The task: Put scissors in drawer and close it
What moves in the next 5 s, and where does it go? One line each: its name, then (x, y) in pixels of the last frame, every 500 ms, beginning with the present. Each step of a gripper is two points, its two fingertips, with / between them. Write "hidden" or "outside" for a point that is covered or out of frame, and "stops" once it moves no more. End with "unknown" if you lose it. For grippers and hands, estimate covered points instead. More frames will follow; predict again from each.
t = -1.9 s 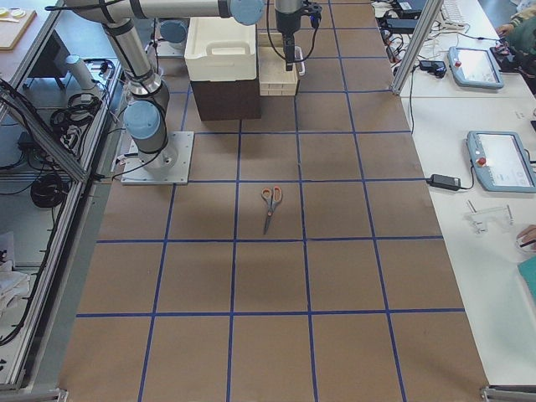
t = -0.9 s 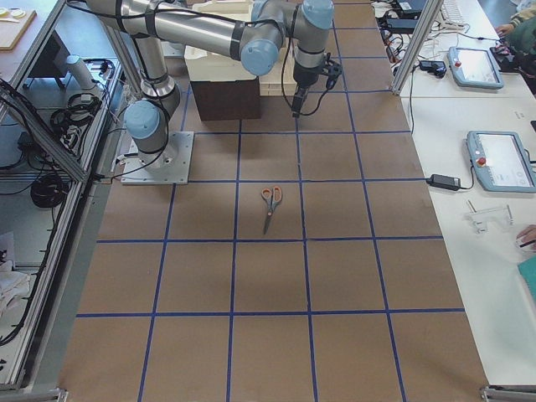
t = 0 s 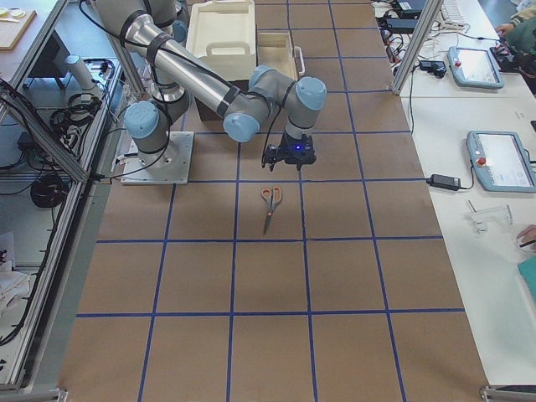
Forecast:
orange and grey scissors: (271, 206) (271, 206) (271, 206) (271, 206) (271, 206) (271, 206) (272, 205) (275, 204) (279, 202) (285, 172) (291, 138)
robot's right gripper: (297, 170)/(272, 169) (287, 191)/(263, 188) (284, 208)/(260, 206) (281, 210)/(260, 208) (279, 209)/(261, 207) (280, 210)/(263, 209) (276, 210)/(261, 209) (274, 210)/(265, 209) (281, 206)/(272, 206) (294, 187)/(285, 187) (297, 145)/(289, 146)

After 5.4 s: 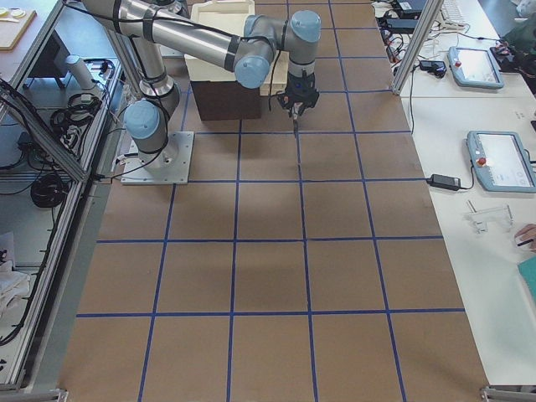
orange and grey scissors: (296, 111) (292, 86) (288, 60) (285, 44) (281, 52) (278, 57) (276, 60) (275, 62) stops
robot's right gripper: (300, 115)/(291, 115) (300, 75)/(291, 75) (294, 48)/(286, 48) (290, 48)/(282, 48) (285, 56)/(278, 56) (282, 59)/(275, 58) (279, 63)/(272, 62) (279, 64)/(272, 63) (277, 67)/(270, 66) (278, 66)/(267, 64) (283, 55)/(272, 54)

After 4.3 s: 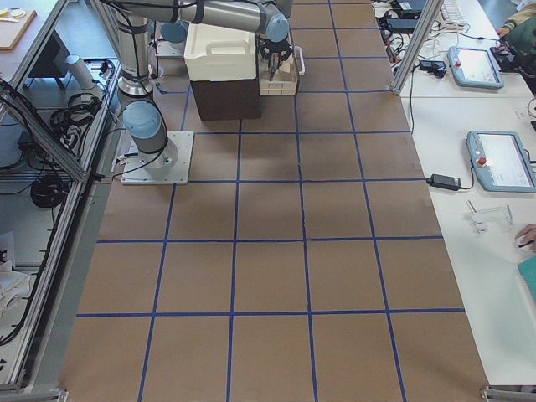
robot's left gripper: outside outside outside outside outside (308, 5)/(309, 16) (317, 34)/(318, 46) (317, 51)/(319, 63) (310, 52)/(313, 64) (307, 49)/(310, 62) (303, 50)/(306, 62)
robot's right gripper: (277, 67)/(269, 66) (280, 60)/(268, 59) (296, 46)/(284, 46) (310, 56)/(298, 58) (309, 55)/(296, 64) (307, 46)/(297, 62) (304, 49)/(300, 66) (301, 48)/(301, 65) stops

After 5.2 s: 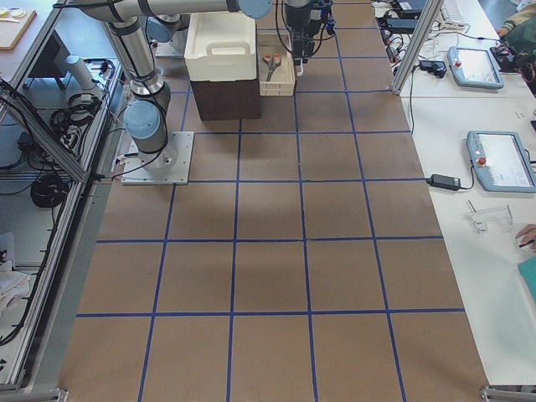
wooden drawer with white handle: (276, 64) (272, 64) (269, 64) (265, 64) (260, 64) (255, 64) (251, 64) (248, 64) (245, 64) stops
robot's left gripper: (302, 49)/(305, 61) (298, 49)/(301, 61) (295, 49)/(298, 61) (290, 48)/(293, 61) (284, 49)/(288, 62) (280, 50)/(284, 63) (276, 49)/(280, 63) (272, 49)/(276, 63) (269, 49)/(273, 63) stops

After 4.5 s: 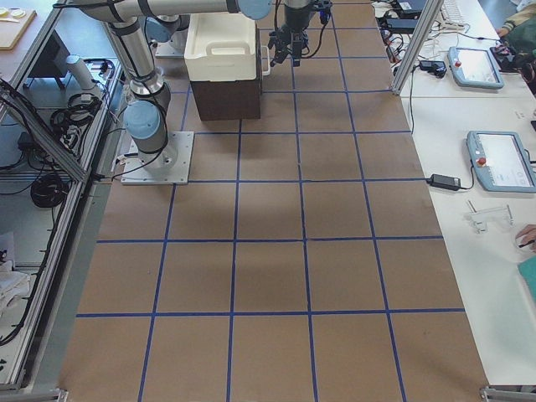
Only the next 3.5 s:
robot's left gripper: (266, 49)/(271, 64) (266, 50)/(270, 64) (281, 40)/(287, 52) (301, 15)/(304, 26) outside outside outside outside

